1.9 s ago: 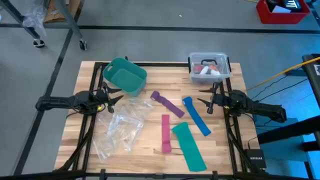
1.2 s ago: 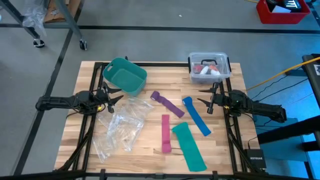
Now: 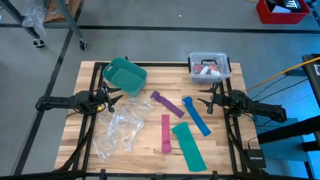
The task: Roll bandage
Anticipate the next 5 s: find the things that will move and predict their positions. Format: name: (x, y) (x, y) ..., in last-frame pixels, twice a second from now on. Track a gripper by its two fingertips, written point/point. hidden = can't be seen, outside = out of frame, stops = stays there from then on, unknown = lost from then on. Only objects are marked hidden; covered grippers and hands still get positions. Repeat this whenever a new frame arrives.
green plastic basket: (125, 76) (125, 76) (125, 76) (125, 76) (125, 77) (125, 77) (126, 77) (125, 78) (123, 76) (119, 74) (119, 74)
robot's left gripper: (122, 90)/(124, 96) (119, 87)/(119, 91) (118, 84)/(117, 87) (137, 87)/(137, 91) (154, 94)/(155, 96) (153, 88)/(153, 88) (153, 91)/(153, 91) (154, 94)/(154, 94) (149, 88)/(149, 88) (148, 74)/(148, 74) (143, 78)/(143, 78)
robot's right gripper: (197, 98)/(198, 91) (198, 97)/(199, 90) (201, 96)/(202, 89) (203, 94)/(205, 87) (200, 96)/(201, 89) (193, 98)/(193, 93) (183, 100)/(183, 99) (178, 111)/(178, 111) stops

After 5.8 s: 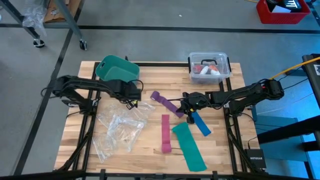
purple bandage: (167, 104) (167, 104) (167, 104) (167, 104) (167, 104) (168, 105) (169, 105) (170, 107) (171, 108) stops
robot's left gripper: (126, 94)/(126, 94) (131, 86)/(131, 86) (136, 75)/(136, 75) (143, 87)/(143, 87) (151, 92)/(151, 92) (152, 91)/(152, 91) (152, 92)/(152, 92) (155, 95)/(155, 95) (161, 100)/(161, 100) (163, 99)/(163, 99) (155, 96)/(155, 96)
robot's right gripper: (176, 112)/(176, 112) (176, 112)/(176, 112) (176, 111)/(176, 111) (182, 112)/(182, 112) (184, 112)/(184, 112) (182, 113)/(182, 113) (182, 114)/(182, 114) (182, 114)/(182, 114) (183, 119)/(183, 119) stops

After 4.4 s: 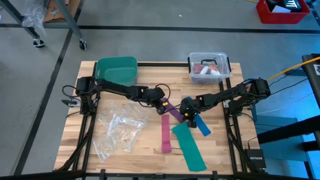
purple bandage: (172, 109) (172, 109) (172, 109) (173, 110) (175, 112) (176, 112) (177, 112) (178, 112) (178, 112) (178, 113) (180, 115)
robot's left gripper: (164, 103)/(164, 103) (156, 95)/(156, 95) (159, 98)/(159, 98) (171, 109)/(171, 109) (165, 100)/(165, 100) (168, 104)/(168, 104) (169, 107)/(169, 107) (176, 113)/(176, 113) (175, 107)/(175, 107) (159, 95)/(159, 95) (159, 95)/(159, 95)
robot's right gripper: (184, 120)/(184, 120) (184, 120)/(184, 120) (184, 119)/(184, 119) (184, 120)/(184, 120) (184, 120)/(184, 120) (183, 120)/(183, 120) (180, 118)/(180, 118) (180, 117)/(180, 117) (176, 111)/(176, 111) (172, 106)/(172, 106) (175, 109)/(175, 109)

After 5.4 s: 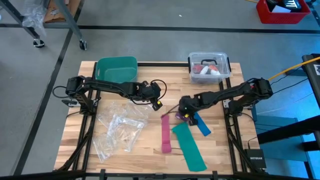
robot's left gripper: (158, 95)/(158, 95) (158, 95)/(158, 95) (158, 95)/(158, 95) (159, 95)/(159, 95) (159, 95)/(159, 95) (159, 95)/(159, 95) (159, 95)/(159, 96) (156, 85)/(159, 89) (136, 93)/(138, 97) (117, 111)/(118, 113) (111, 111)/(113, 114)
robot's right gripper: (184, 115)/(184, 115) (190, 115)/(190, 115) (189, 113)/(189, 113) (182, 114)/(182, 114) (187, 120)/(187, 120) (185, 117)/(185, 117) (185, 117)/(185, 117) (184, 120)/(184, 117) (184, 121)/(183, 115) (176, 125)/(174, 118) (167, 122)/(165, 115)

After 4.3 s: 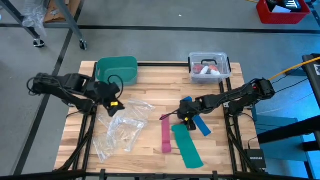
clear plastic bag: (110, 143) (110, 143) (110, 143) (110, 143) (110, 143) (110, 143) (109, 144) (109, 145) (109, 146) (112, 145) (120, 138)
robot's left gripper: (124, 106)/(125, 108) (112, 111)/(113, 113) (108, 120)/(108, 123) (110, 128)/(110, 131) (111, 129)/(111, 132) (110, 131)/(110, 134) (111, 131)/(111, 134) (112, 132)/(111, 135) (115, 135)/(115, 135) (109, 141)/(109, 141) (119, 132)/(119, 132)
robot's right gripper: (180, 124)/(179, 117) (170, 123)/(168, 116) (167, 122)/(164, 114) stops

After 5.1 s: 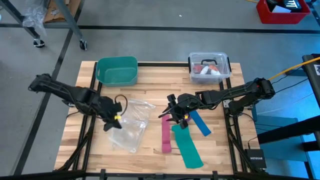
clear plastic bag: (123, 134) (135, 118) (144, 105) (149, 94) (148, 95) (147, 96) (149, 97) (147, 100) (147, 100) (147, 98) (146, 93)
robot's left gripper: (122, 128)/(122, 128) (129, 114)/(129, 114) (136, 97)/(136, 97) (138, 89)/(138, 89) (138, 90)/(138, 90) (138, 89)/(138, 89) stops
robot's right gripper: (166, 120)/(163, 113) (163, 115)/(160, 108) (165, 104)/(162, 100) (166, 97)/(163, 95) (167, 95)/(164, 93) (162, 97)/(160, 94) (161, 98)/(160, 94) (161, 106)/(160, 102) (160, 109)/(160, 103) (160, 109)/(161, 101) (165, 100)/(169, 92)

